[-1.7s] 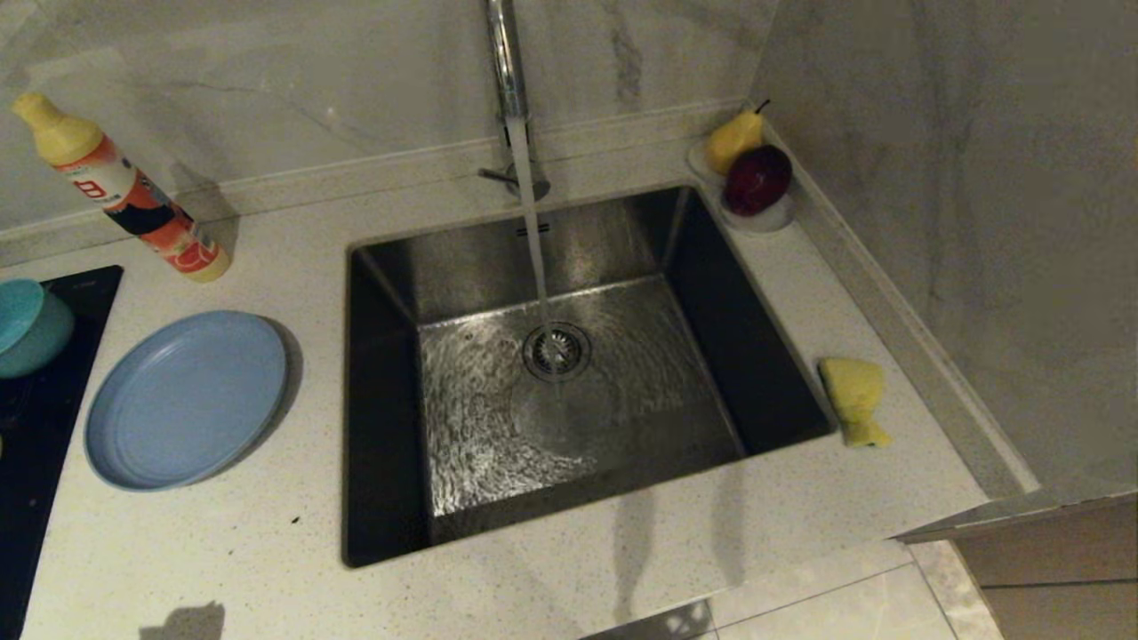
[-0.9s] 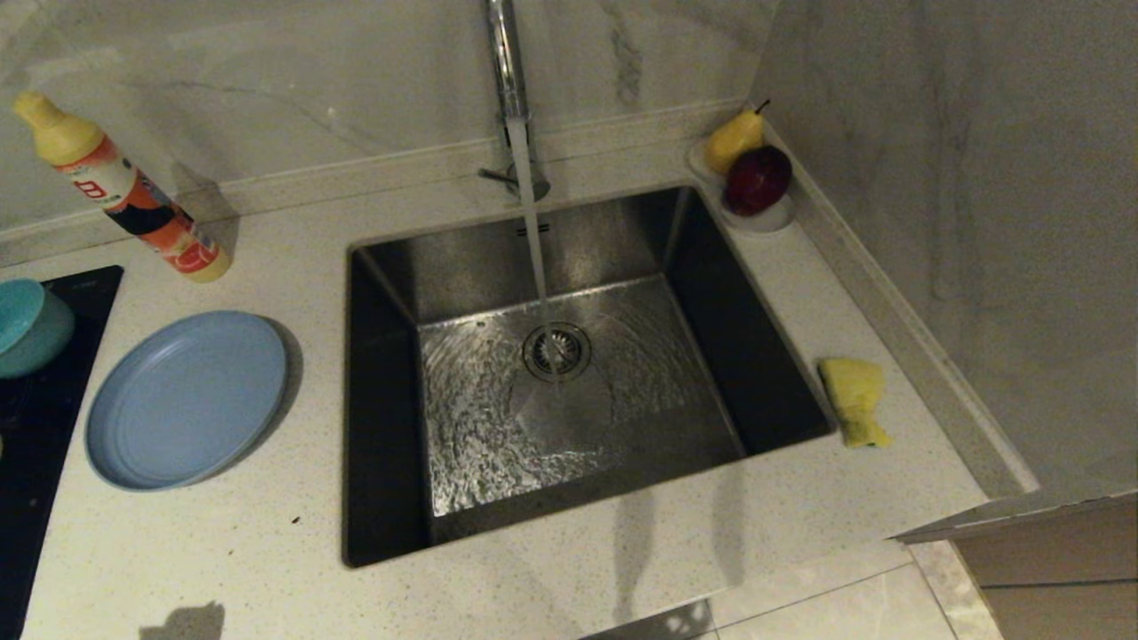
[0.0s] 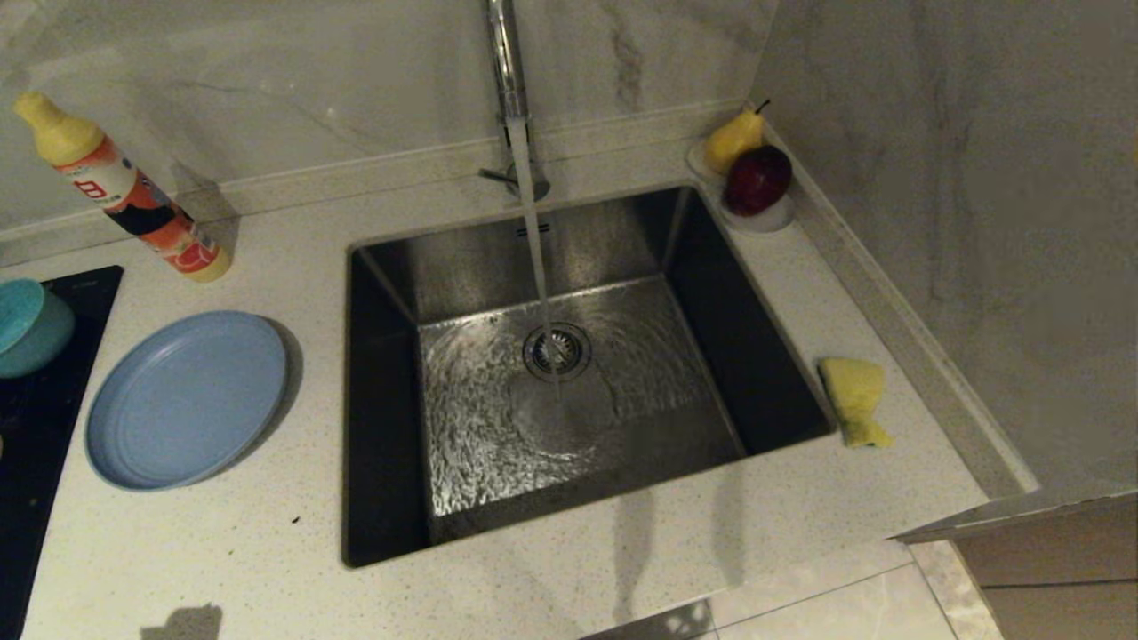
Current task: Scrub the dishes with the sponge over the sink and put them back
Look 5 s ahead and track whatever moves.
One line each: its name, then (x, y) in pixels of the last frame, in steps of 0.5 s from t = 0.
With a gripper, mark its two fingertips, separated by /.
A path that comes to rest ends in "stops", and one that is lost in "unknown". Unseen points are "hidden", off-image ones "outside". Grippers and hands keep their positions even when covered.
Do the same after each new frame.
chrome faucet lever: (498, 176) (498, 176) (498, 176) (498, 176) (498, 176) (498, 176) (498, 176) (498, 176) (498, 174) (492, 156) (491, 153)
robot's left gripper: outside outside (210, 127)/(211, 126) (445, 208)/(445, 207) (470, 232)/(471, 231) (471, 182)/(471, 181) (477, 190)/(477, 190) (482, 175)/(483, 174) (488, 179)/(488, 179) (483, 161)/(483, 160) (478, 162)/(478, 161)

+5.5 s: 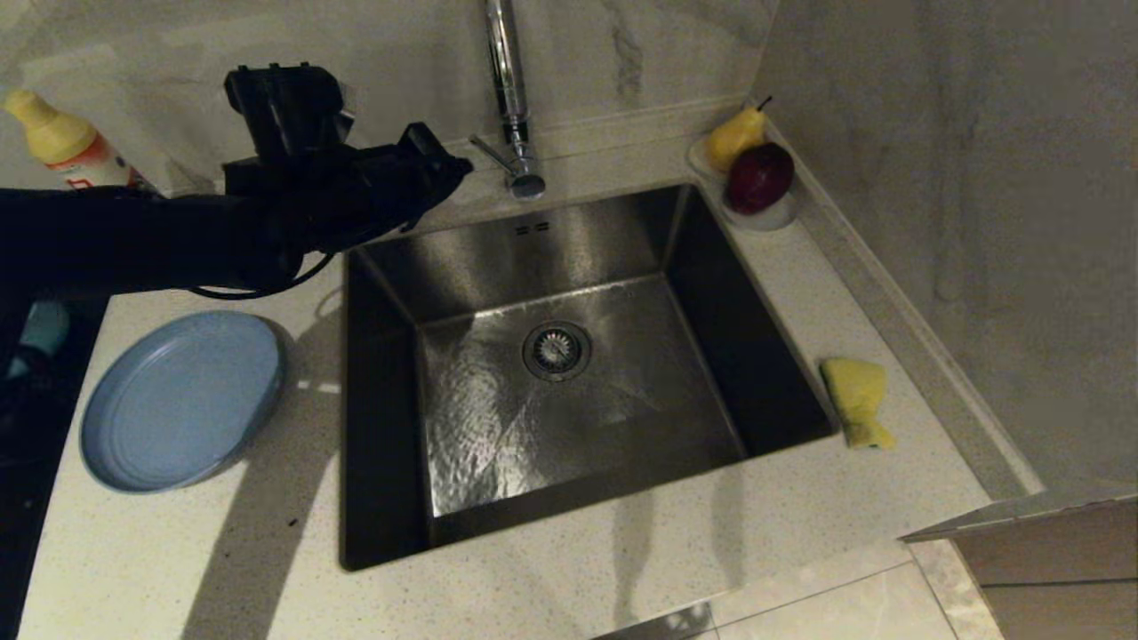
robot's left gripper: (463, 166)/(464, 166) (337, 143)/(338, 143) (38, 222)/(40, 222) outside outside outside/(10, 303) outside/(17, 310) outside/(26, 340) outside/(43, 359) outside/(57, 384) outside/(46, 399)

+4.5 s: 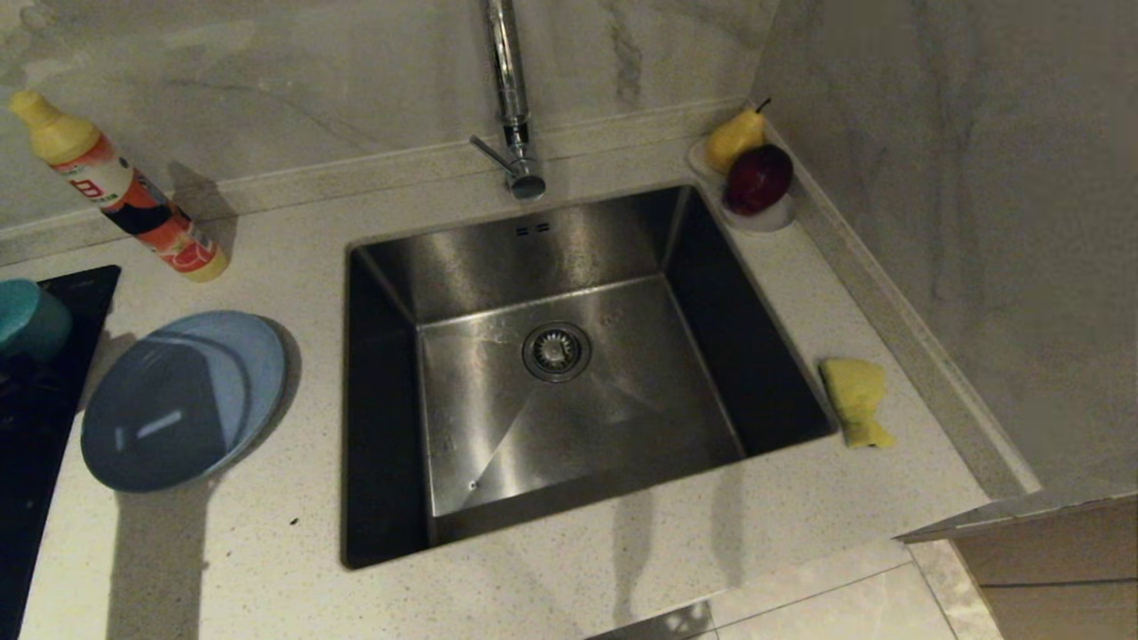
yellow bowl: hidden hidden (0, 421) (2, 396) (28, 380) (88, 384) (145, 374) (166, 370) stops
robot's left gripper: outside/(57, 385) outside/(44, 400) outside outside (74, 336)/(76, 335) (164, 340)/(166, 339) (201, 344)/(203, 343) (221, 344)/(223, 343) (217, 353)/(225, 351) (170, 336)/(237, 316) (83, 288)/(147, 263)

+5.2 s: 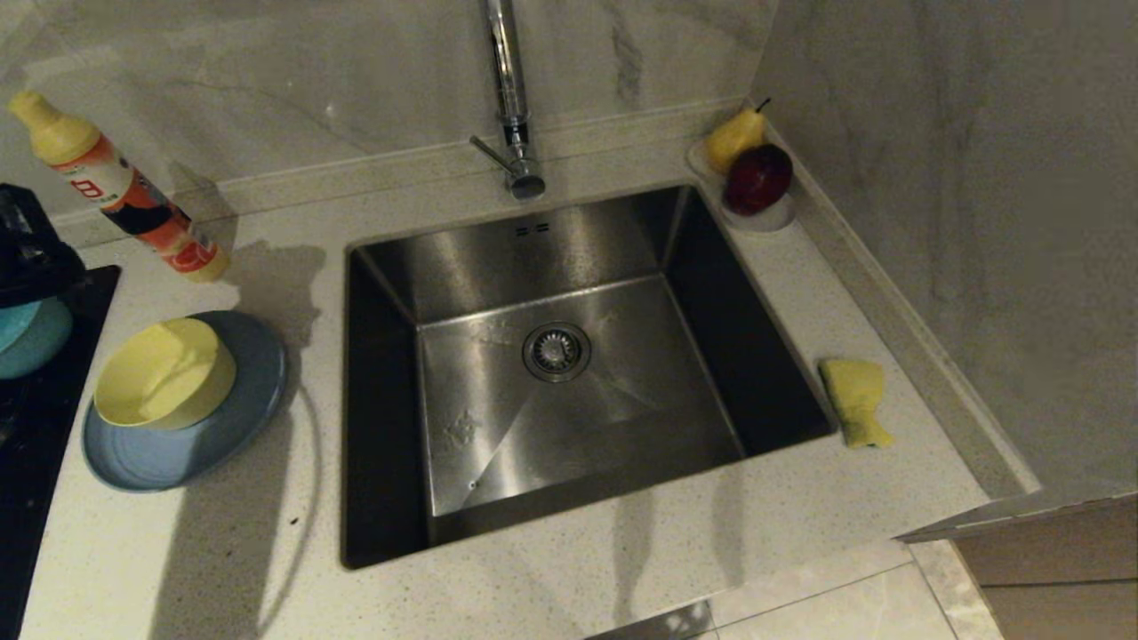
robot's left gripper: (64, 277)/(80, 270) outside outside outside/(5, 259) outside/(52, 265) outside/(85, 261) (19, 308)/(105, 265) (29, 317)/(115, 274) (59, 314)/(98, 295) (61, 291)/(66, 289) (36, 278)/(41, 276)

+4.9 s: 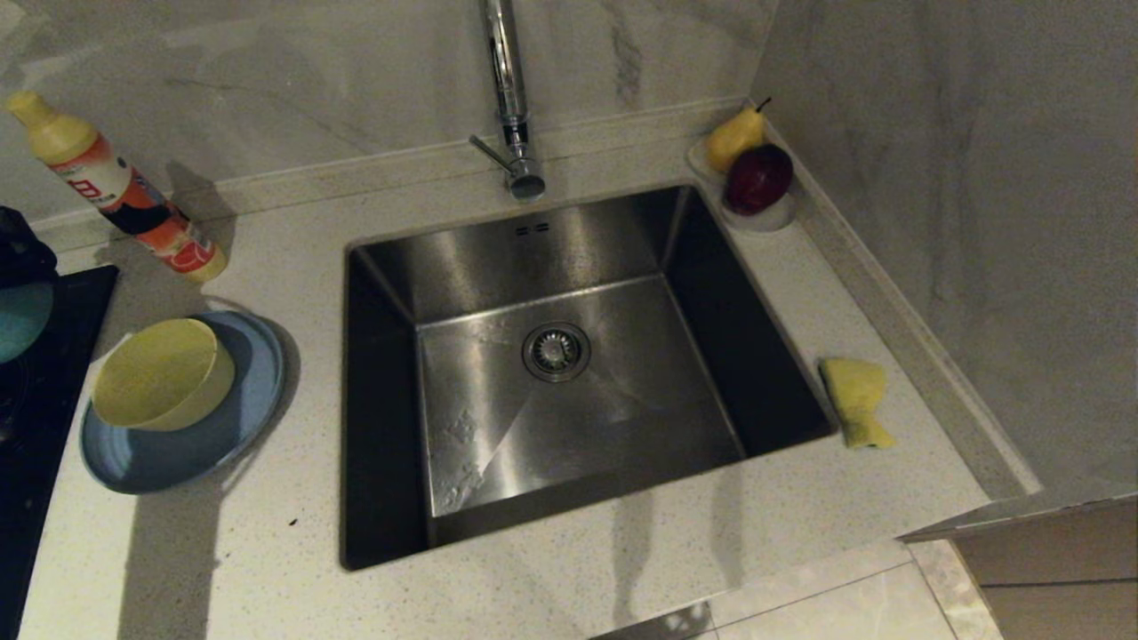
teal bowl: (11, 313) (37, 326) (63, 340) (88, 354) (112, 368) (124, 366) (135, 369) (146, 370) stops
robot's left gripper: (40, 280)/(45, 277) (66, 305)/(71, 302) (135, 312)/(140, 310) (161, 331)/(166, 330) (178, 341)/(184, 339) (195, 338)/(200, 337) (191, 337)/(196, 335) (163, 343)/(222, 327) (130, 285)/(200, 260) (228, 224)/(229, 224) (249, 253)/(250, 253)

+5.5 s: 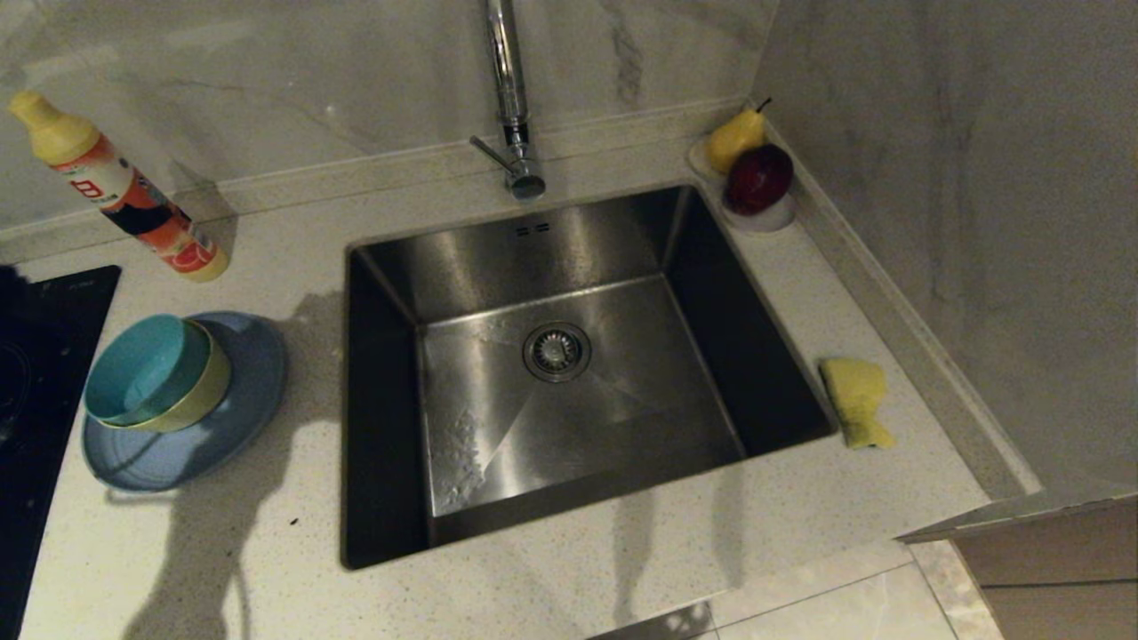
robot's left gripper: (9, 280)/(11, 280) outside outside stops

